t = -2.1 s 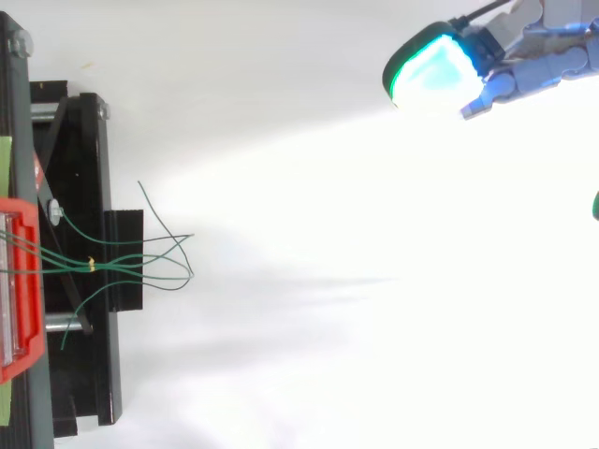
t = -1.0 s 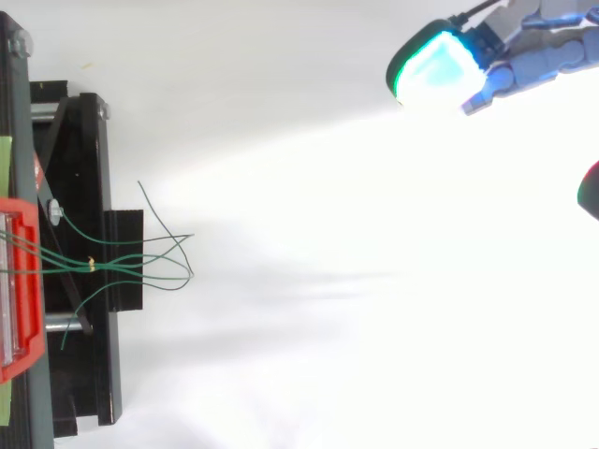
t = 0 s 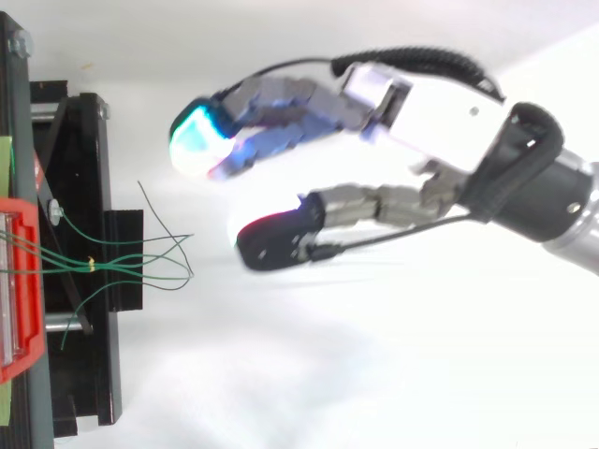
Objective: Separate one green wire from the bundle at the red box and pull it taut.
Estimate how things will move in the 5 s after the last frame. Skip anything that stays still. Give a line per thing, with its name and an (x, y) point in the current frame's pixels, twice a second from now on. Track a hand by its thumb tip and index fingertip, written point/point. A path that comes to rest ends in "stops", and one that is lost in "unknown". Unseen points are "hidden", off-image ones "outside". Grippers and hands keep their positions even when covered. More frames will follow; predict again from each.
green wire: (105, 247) (106, 254) (112, 262) (118, 270) (128, 268) (136, 266) (140, 273) (143, 284) (146, 290) (149, 288) (151, 285)
green wire: (114, 249) (114, 255) (118, 264) (123, 272) (135, 268) (144, 264) (149, 277) (153, 298) (158, 311) (164, 311) (171, 311)
green wire: (104, 283) (101, 286) (105, 288) (110, 291) (124, 291) (133, 290) (137, 295) (141, 301) (144, 304) stops
robot hand: (234, 232)/(185, 169) (174, 315)/(125, 253) (152, 331)/(105, 282) (136, 336)/(91, 300) (128, 327)/(99, 304) (126, 312)/(112, 307) (130, 321)/(122, 316) (139, 346)/(133, 327) (142, 359)/(139, 334) (136, 355)/(137, 334) (129, 351)/(135, 335)

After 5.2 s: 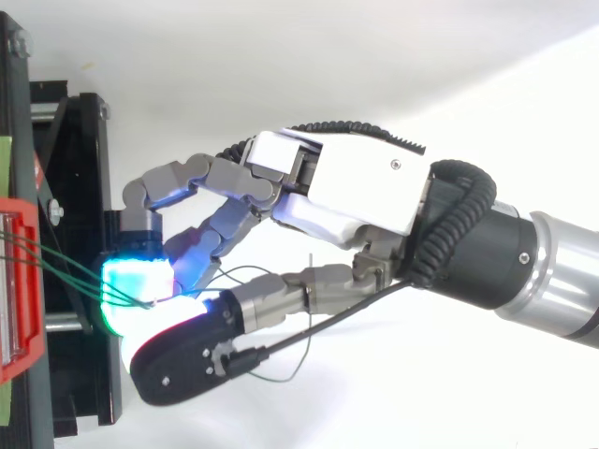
green wire: (153, 284) (152, 285) (153, 280) (158, 274) (162, 267) (168, 258) (188, 246) (189, 241) (188, 241) (185, 244) (181, 247)
green wire: (173, 311) (155, 293) (153, 291) (162, 290) (164, 278) (170, 272) (181, 292) (178, 288) stops
green wire: (148, 301) (150, 301) (151, 297) (156, 285) (159, 274) (164, 268) (175, 273) (178, 272) (189, 267) (184, 270) (180, 274)
robot hand: (126, 350)/(134, 335) (121, 333)/(137, 333) (132, 348)/(140, 327) (129, 321)/(139, 316) (117, 297)/(138, 306) (128, 310)/(150, 298) (153, 331)/(163, 296) (147, 318)/(163, 286) (157, 331)/(163, 287) (148, 315)/(162, 288) (139, 298)/(161, 289)

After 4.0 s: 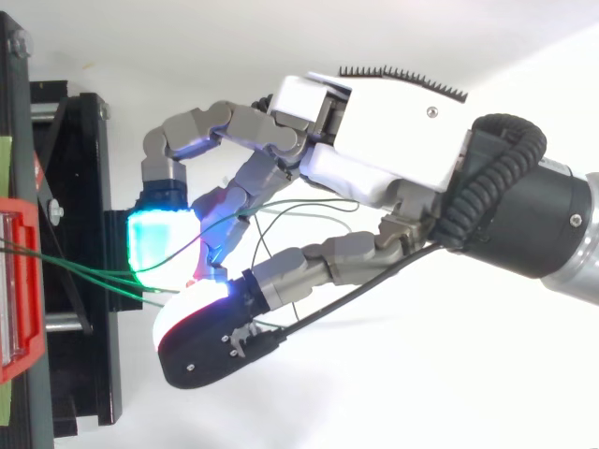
green wire: (188, 241) (185, 244) (181, 247) (179, 249) (191, 251) (211, 238) (223, 203) (230, 188) (226, 220) (220, 269) (219, 285)
green wire: (175, 292) (174, 290) (174, 289) (174, 288) (182, 288) (196, 272) (169, 251) (125, 252) (109, 276) (75, 304) (85, 300)
green wire: (189, 267) (184, 270) (180, 274) (176, 277) (183, 279) (191, 265) (176, 231) (154, 224) (159, 249) (150, 274) (136, 297)
robot hand: (157, 331)/(163, 287) (148, 315)/(162, 288) (139, 298)/(161, 289) (132, 286)/(161, 290) (152, 287)/(181, 291) (191, 262)/(219, 272) (222, 208)/(247, 223) (241, 181)/(265, 196) (237, 228)/(263, 240) (230, 296)/(259, 302) (229, 316)/(260, 320)

